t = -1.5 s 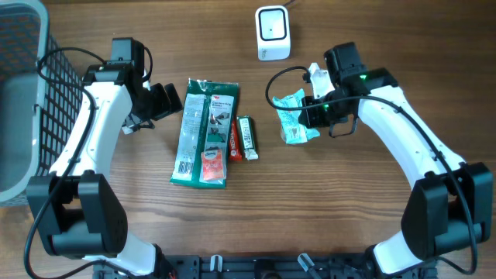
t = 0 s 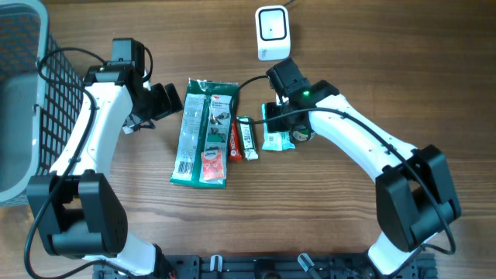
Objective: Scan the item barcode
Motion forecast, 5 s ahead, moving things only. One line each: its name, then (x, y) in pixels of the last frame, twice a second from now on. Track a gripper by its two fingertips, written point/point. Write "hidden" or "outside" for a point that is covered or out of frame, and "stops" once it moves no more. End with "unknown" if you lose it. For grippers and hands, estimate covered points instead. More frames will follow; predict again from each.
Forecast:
small jar with green lid: (302, 129) (303, 128) (304, 128) (304, 128) (308, 128) (309, 128) (310, 129) (313, 132) stops
robot's right gripper: (268, 123)/(284, 122) (281, 105)/(320, 106) (291, 115)/(325, 124) (292, 123)/(321, 130) (297, 121)/(324, 130) (292, 119)/(323, 132) (299, 119)/(325, 132) (300, 134)/(333, 133) (297, 126)/(332, 127) (298, 133)/(332, 134) (300, 133)/(331, 134)

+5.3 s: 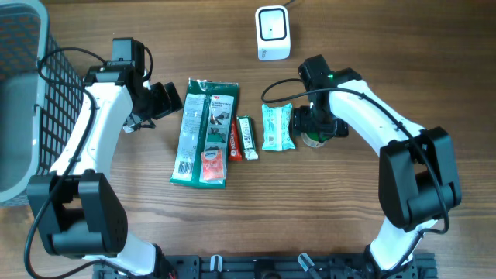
small jar with green lid: (315, 133) (301, 134) (289, 134) (287, 92) (286, 26) (267, 9) (282, 14) (341, 49) (378, 119) stops
robot's right gripper: (300, 133)/(331, 135) (303, 138)/(328, 139) (268, 143)/(289, 157) (273, 95)/(295, 100) (271, 7)/(296, 2) (257, 9)/(278, 2) (262, 8)/(284, 3) (334, 79)/(362, 78) (362, 119)/(388, 126) (352, 81)/(380, 89) (287, 123)/(300, 122)

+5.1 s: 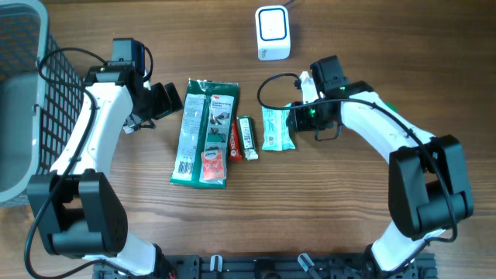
light teal wipes packet: (277, 127) (288, 130) (296, 130) (296, 130) (296, 130) (295, 131) stops
robot's left gripper: (144, 121)/(178, 107) (144, 121)/(178, 107) (133, 122)/(169, 110) (226, 98)/(226, 98) (280, 107)/(280, 107) (293, 124)/(293, 124) (285, 106)/(287, 106) (284, 139)/(285, 138) (279, 140)/(283, 140) (268, 137)/(276, 136) (263, 129)/(272, 128)
robot's right gripper: (287, 124)/(297, 123) (297, 129)/(298, 129) (302, 125)/(308, 126) (302, 128)/(305, 128) (302, 139)/(302, 139) (301, 146)/(301, 146) (291, 124)/(295, 125) (301, 111)/(312, 113) (298, 125)/(312, 129) (294, 138)/(306, 143) (292, 130)/(307, 138)

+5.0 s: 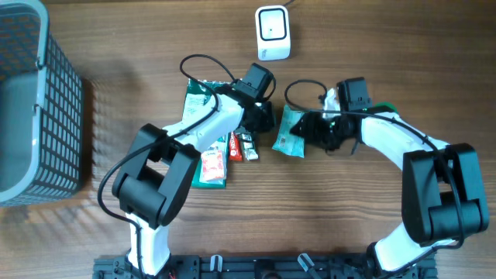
light teal wipes packet: (291, 132) (291, 132) (291, 132) (295, 128) (300, 74) (305, 20) hidden hidden (277, 12) (265, 19) (295, 66)
robot's left gripper: (263, 129)/(272, 128) (267, 129)/(273, 127) (273, 135)/(279, 134) (262, 125)/(262, 125) (145, 76)/(164, 65) (124, 81)/(154, 62) stops
robot's right gripper: (292, 130)/(307, 138) (296, 121)/(311, 128) (294, 126)/(304, 131) (299, 123)/(300, 123) (297, 105)/(298, 104) (310, 7)/(311, 6) outside outside (265, 5)/(266, 4) (257, 18)/(258, 17) (294, 31)/(295, 30)

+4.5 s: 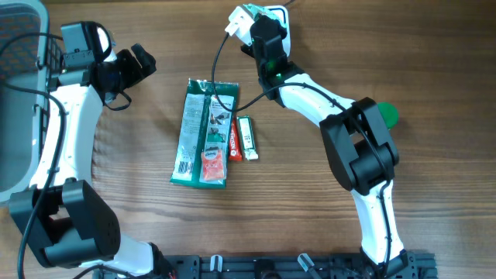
light teal wipes packet: (265, 19) (295, 66) (325, 113) (342, 130) (350, 126) stops
slim green and white box: (247, 138) (247, 138) (247, 138) (247, 138) (247, 138) (247, 138) (250, 137) (254, 134) (254, 134) (254, 134) (258, 141)
robot's right gripper: (257, 18)/(258, 17) (294, 31)/(295, 30) (317, 117)/(339, 112) (303, 148)/(324, 146) (310, 130)/(331, 129) (236, 138)/(255, 132) (239, 140)/(256, 135) (247, 137)/(262, 133) (247, 144)/(259, 139) (257, 144)/(263, 140) (268, 142)/(270, 139)

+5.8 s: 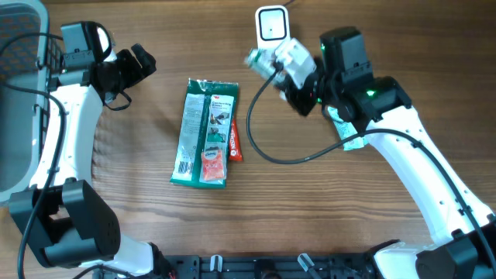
slim green and white box: (268, 71) (284, 26) (289, 22) (294, 30) (303, 99) (309, 135) (315, 136) (323, 138) stops
robot's right gripper: (278, 82)/(281, 78) (293, 28)/(295, 25) (297, 24)/(299, 21) (303, 36)/(304, 33) (308, 115)/(312, 113) (297, 132)/(320, 127) (303, 129)/(322, 126) (291, 99)/(311, 97) (212, 168)/(227, 164) (212, 169)/(225, 166) (213, 161)/(226, 157)

